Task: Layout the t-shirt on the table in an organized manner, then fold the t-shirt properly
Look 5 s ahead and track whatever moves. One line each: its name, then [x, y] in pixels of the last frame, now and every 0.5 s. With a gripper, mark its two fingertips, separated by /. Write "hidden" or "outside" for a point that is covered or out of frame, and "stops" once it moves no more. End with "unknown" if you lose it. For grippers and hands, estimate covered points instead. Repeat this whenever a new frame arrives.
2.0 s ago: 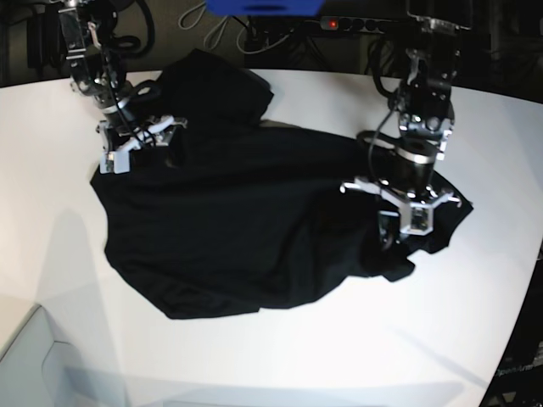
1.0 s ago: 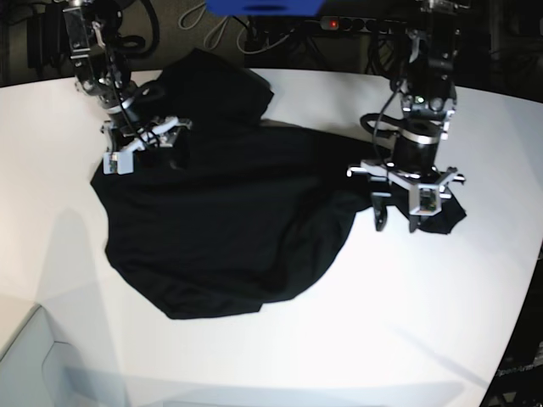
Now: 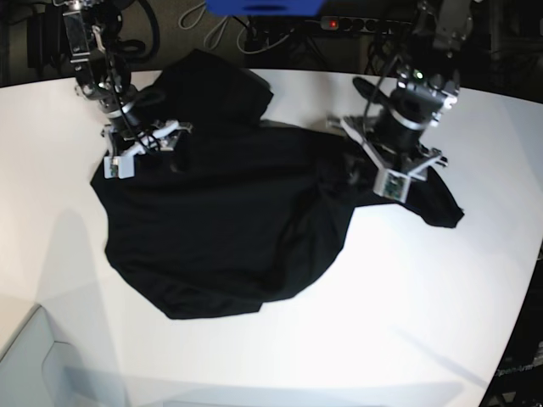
black t-shirt: [242, 193] [242, 193] [246, 197] [254, 203] [261, 210] [270, 216] [281, 215] [302, 208] [314, 203] stops
robot's left gripper: [377, 193]/[348, 184] [366, 210]/[339, 208] [360, 191]/[337, 190] [353, 216]/[352, 216] [415, 339]/[414, 339] [417, 350]/[389, 350] [380, 292]/[351, 291] [427, 229]/[401, 228] [429, 215]/[402, 213] [428, 211]/[401, 208] [427, 210]/[401, 207]
robot's right gripper: [185, 171]/[157, 170] [183, 173]/[155, 172] [183, 177]/[155, 175] [183, 177]/[155, 175] [182, 175]/[155, 174] [183, 171]/[155, 169] [181, 186]/[153, 187] [152, 225]/[125, 221] [176, 276]/[148, 275] [172, 287]/[144, 290] [196, 280]/[168, 285]

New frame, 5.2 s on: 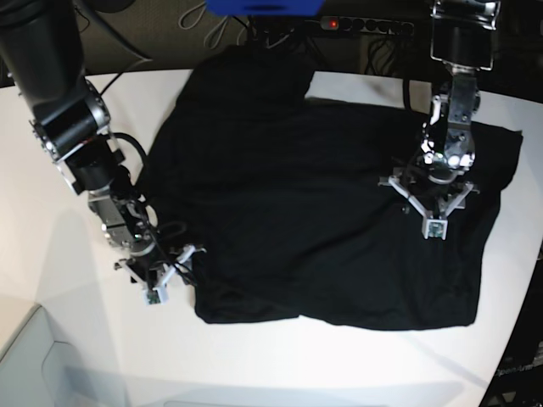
black t-shirt: [316, 200] [316, 198] [316, 195] [326, 194] [348, 193] [346, 185] [343, 184] [341, 184] [322, 190] [304, 196] [298, 198]
robot's left gripper: [427, 209]/[400, 206] [421, 219]/[393, 215] [405, 219]/[378, 217] [406, 219]/[379, 217] [407, 219]/[380, 217] [407, 218]/[380, 216] [407, 219]/[380, 217] [406, 219]/[379, 217] [406, 219]/[379, 217] [404, 206]/[376, 203] [405, 224]/[376, 221]
robot's right gripper: [190, 271]/[167, 275] [151, 252]/[148, 252] [138, 226]/[136, 227] [230, 223]/[227, 224] [294, 130]/[289, 134] [273, 202]/[244, 213] [258, 218]/[229, 225] [276, 220]/[249, 231] [227, 260]/[225, 261] [160, 339]/[158, 338] [159, 353]/[133, 351]

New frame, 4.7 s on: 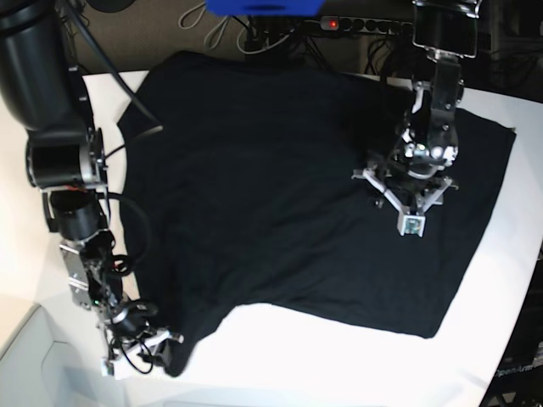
black t-shirt: [297, 198] [298, 197] [298, 197] [289, 205] [278, 216] [278, 217] [280, 218] [281, 218] [285, 219] stops
robot's left gripper: [404, 207]/[376, 204] [434, 231]/[405, 231] [456, 183]/[436, 183] [460, 177]/[443, 177] [476, 175]/[459, 177] [467, 149]/[450, 152] [466, 147]/[449, 149] [495, 138]/[462, 147] [489, 132]/[460, 139] [475, 136]/[461, 138] [463, 135]/[462, 135]
robot's right gripper: [166, 364]/[156, 362] [167, 298]/[139, 302] [187, 184]/[186, 185] [173, 195]/[172, 195] [157, 222]/[156, 222] [165, 180]/[164, 180] [152, 138]/[151, 138] [156, 110]/[132, 108] [166, 96]/[143, 94] [179, 89]/[166, 89] [173, 88]/[172, 88]

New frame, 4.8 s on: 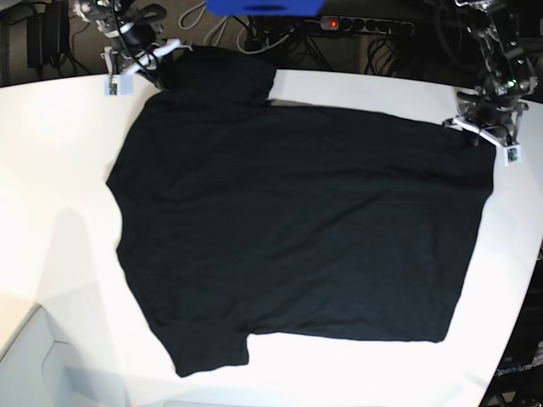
black t-shirt: [288, 220] [286, 223] [283, 233] [283, 253] [283, 258] stops
robot's left gripper: [471, 137]/[460, 139] [462, 137]/[462, 137] [475, 170]/[474, 171] [474, 201]/[473, 201] [460, 230]/[460, 230] [455, 241]/[455, 241] [462, 238]/[448, 241] [487, 223]/[469, 228] [497, 204]/[470, 217] [471, 206]/[453, 212] [462, 209]/[458, 210]
robot's right gripper: [173, 88]/[172, 88] [170, 96]/[169, 97] [141, 139]/[140, 139] [135, 189]/[134, 189] [140, 220]/[139, 220] [150, 232]/[150, 232] [148, 240]/[147, 239] [159, 229]/[137, 225] [123, 200]/[102, 194] [107, 193]/[87, 186] [113, 184]/[90, 176]

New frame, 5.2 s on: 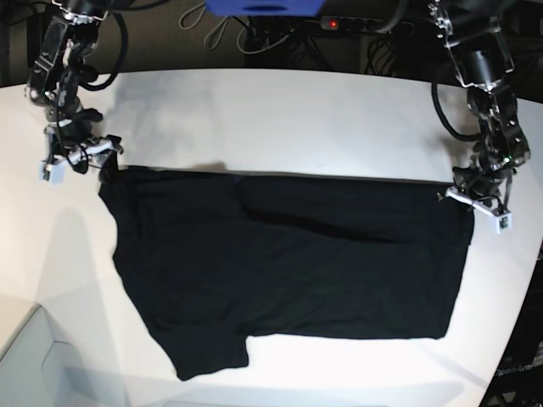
black t-shirt: [282, 261] [282, 261] [282, 261] [282, 273] [283, 286] [283, 291] [283, 298] [286, 274] [285, 262] [282, 254] [287, 224]
robot's left gripper: [461, 209]/[459, 210] [461, 209]/[458, 210] [461, 209]/[458, 210] [473, 210]/[471, 210] [489, 270]/[486, 271] [488, 268]/[486, 269] [490, 267]/[487, 268] [484, 250]/[482, 250] [487, 243]/[484, 243] [497, 235]/[495, 236] [487, 172]/[484, 172]
robot's right gripper: [112, 182]/[88, 174] [126, 193]/[101, 187] [124, 193]/[104, 186] [109, 191]/[107, 190] [104, 245]/[101, 245] [97, 256]/[94, 256] [99, 271]/[96, 271] [124, 222]/[122, 222] [114, 219]/[111, 220] [92, 211]/[89, 211] [109, 154]/[106, 155]

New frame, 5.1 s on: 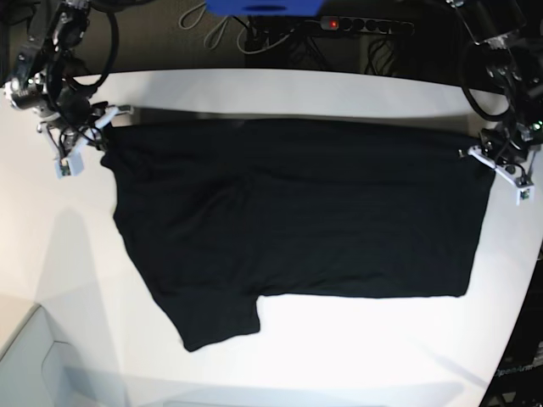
black t-shirt: [288, 217] [291, 203] [290, 200] stops
robot's left gripper: [486, 165]/[484, 165] [483, 141]/[481, 141] [482, 142]/[480, 142] [478, 136]/[476, 137] [484, 136]/[470, 138] [489, 136]/[467, 139] [511, 146]/[487, 152] [531, 205]/[497, 218] [505, 263]/[472, 274] [493, 271]/[460, 282] [495, 278]/[462, 290]
robot's right gripper: [112, 148]/[109, 148] [114, 131]/[112, 132] [123, 119]/[120, 120] [119, 113]/[116, 113] [121, 111]/[114, 112] [124, 112]/[99, 114] [106, 129]/[77, 127] [101, 196]/[73, 194] [162, 272]/[136, 274] [162, 278]/[137, 274] [160, 274]/[152, 273]

